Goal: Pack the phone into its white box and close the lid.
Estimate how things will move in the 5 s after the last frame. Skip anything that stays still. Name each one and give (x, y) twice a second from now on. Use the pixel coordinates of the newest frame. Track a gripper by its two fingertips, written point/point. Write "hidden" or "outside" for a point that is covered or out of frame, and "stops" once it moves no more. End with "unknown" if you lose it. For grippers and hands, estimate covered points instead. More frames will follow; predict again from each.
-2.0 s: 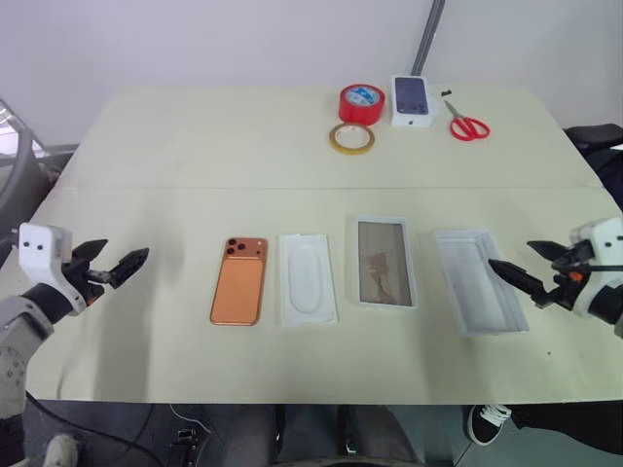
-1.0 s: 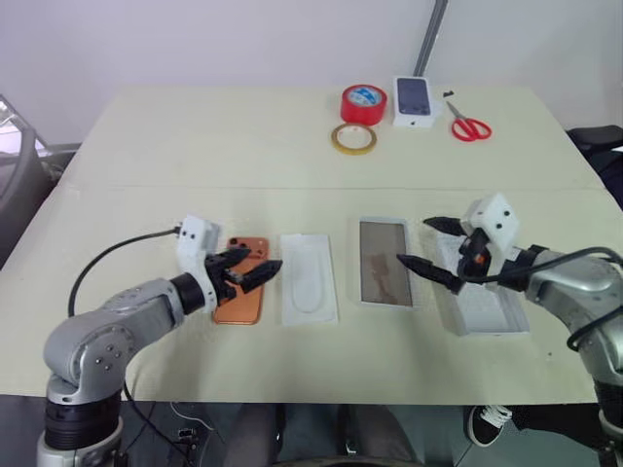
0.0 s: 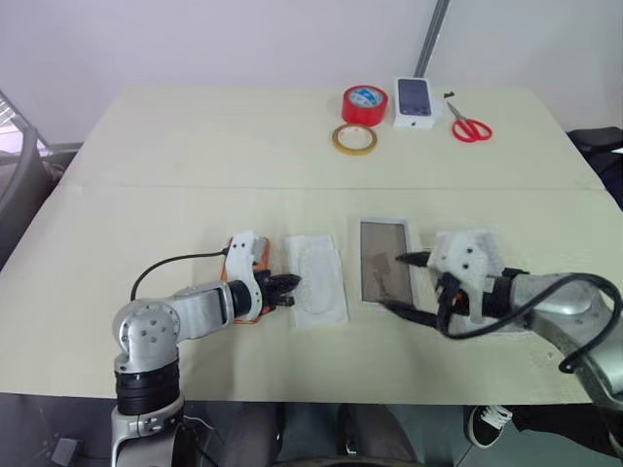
white insert tray: (316, 280) (306, 260) (283, 222) (311, 238) (332, 259) stops
white box base with brown interior: (386, 263) (386, 263) (344, 264) (333, 264) stops
left gripper: (301, 279)/(294, 286) (288, 256)/(284, 261) (265, 221)/(261, 226) (293, 236)/(288, 241) (304, 261)/(298, 262) (282, 277)/(272, 267) (263, 288)/(250, 269) (228, 271)/(199, 261) (220, 274)/(189, 273) (250, 281)/(223, 285) (258, 275)/(239, 282)
right gripper: (380, 302)/(395, 258) (382, 311)/(386, 300) (340, 311)/(342, 302) (352, 301)/(358, 266) (365, 284)/(373, 253) (343, 268)/(348, 252) (324, 255)/(326, 250) (305, 247)/(306, 242) (273, 271)/(274, 266) (264, 282)/(265, 277) (276, 276)/(277, 272)

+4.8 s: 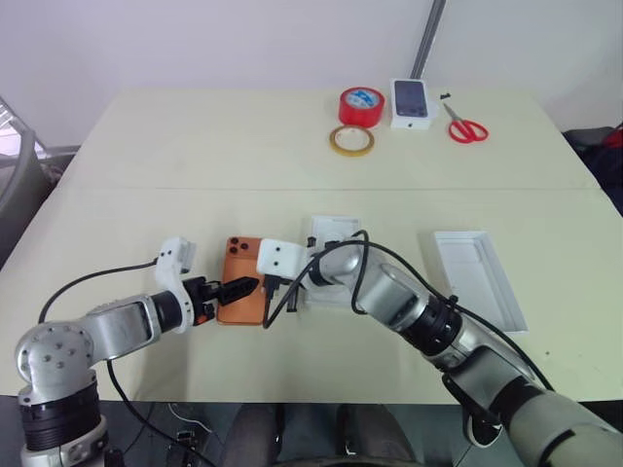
orange phone: (243, 280) (250, 266) (257, 253) (300, 249) (328, 255) (330, 258) (331, 258) (332, 258) (332, 259) (345, 263) (377, 274)
white box base with brown interior: (333, 264) (333, 264) (333, 264) (333, 264) (333, 264) (333, 264) (333, 264) (333, 264) (333, 264) (346, 267) (378, 277)
left gripper: (259, 281)/(237, 288) (257, 267)/(242, 273) (255, 252)/(247, 258) (296, 247)/(290, 253) (322, 247)/(314, 252) (297, 249)/(291, 252) (267, 262)/(264, 265) (252, 272)/(250, 275) (264, 266)/(262, 268) (304, 265)/(301, 268) (344, 277)/(342, 280)
right gripper: (264, 282)/(265, 277) (295, 268)/(296, 264) (325, 253)/(326, 250) (378, 254)/(379, 251) (405, 259)/(406, 256) (391, 253)/(392, 250) (330, 247)/(332, 243) (304, 255)/(306, 251) (352, 249)/(354, 245) (392, 260)/(394, 256) (405, 274)/(407, 270)

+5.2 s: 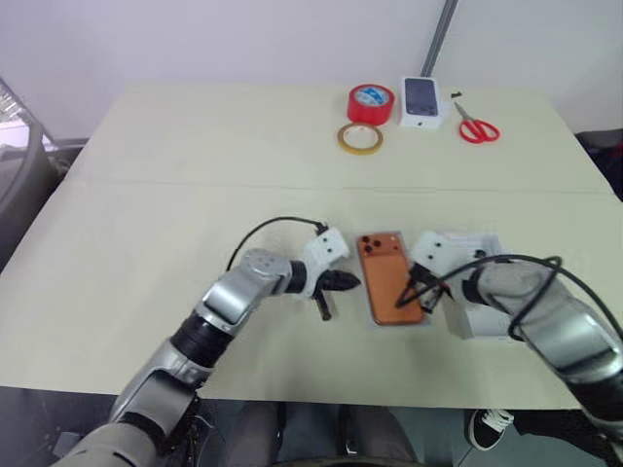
orange phone: (389, 278) (405, 292) (408, 295) (408, 295) (408, 295) (408, 295) (408, 295) (408, 295) hidden hidden hidden
white box base with brown interior: (390, 280) (406, 293) (409, 296) (409, 296) (409, 296) (409, 296) (409, 296) (410, 296) (414, 296) (420, 297) hidden
white box lid with orange phone picture: (480, 282) (480, 282) (487, 282) (478, 238) (409, 228) (360, 264) (392, 279) (395, 282) (410, 288) (422, 291) (422, 295)
left gripper: (360, 281)/(358, 284) (359, 277)/(357, 280) (328, 282)/(326, 285) (319, 268)/(317, 270) (318, 250)/(316, 253) (346, 259)/(344, 262) (380, 268)/(378, 270) (346, 256)/(344, 259) (370, 274)/(368, 277) (387, 286)/(386, 289) (391, 295)/(389, 298)
right gripper: (410, 280)/(412, 276) (441, 294)/(444, 290) (441, 292)/(469, 278) (446, 240)/(458, 236) (398, 223)/(403, 221) (363, 246)/(368, 244) (440, 248)/(453, 257) (428, 274)/(431, 271) (438, 285)/(440, 281) (447, 294)/(449, 290) (449, 302)/(451, 298)

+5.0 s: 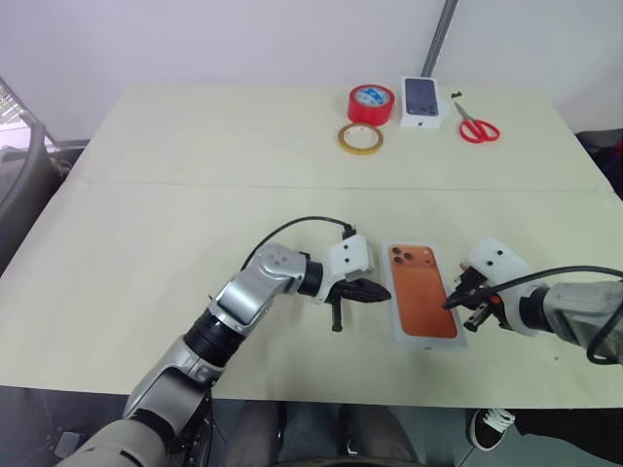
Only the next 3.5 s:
left gripper: (391, 295)/(389, 298) (388, 304)/(386, 306) (377, 279)/(375, 282) (384, 274)/(382, 277) (388, 274)/(386, 277) (386, 279)/(385, 282) (406, 269)/(404, 271) (389, 258)/(387, 261)
right gripper: (449, 302)/(451, 298) (454, 307)/(456, 304) (468, 297)/(470, 293) (450, 288)/(452, 284) (449, 286)/(451, 282) (447, 286)/(448, 282) (418, 312)/(419, 309) (412, 285)/(413, 282)

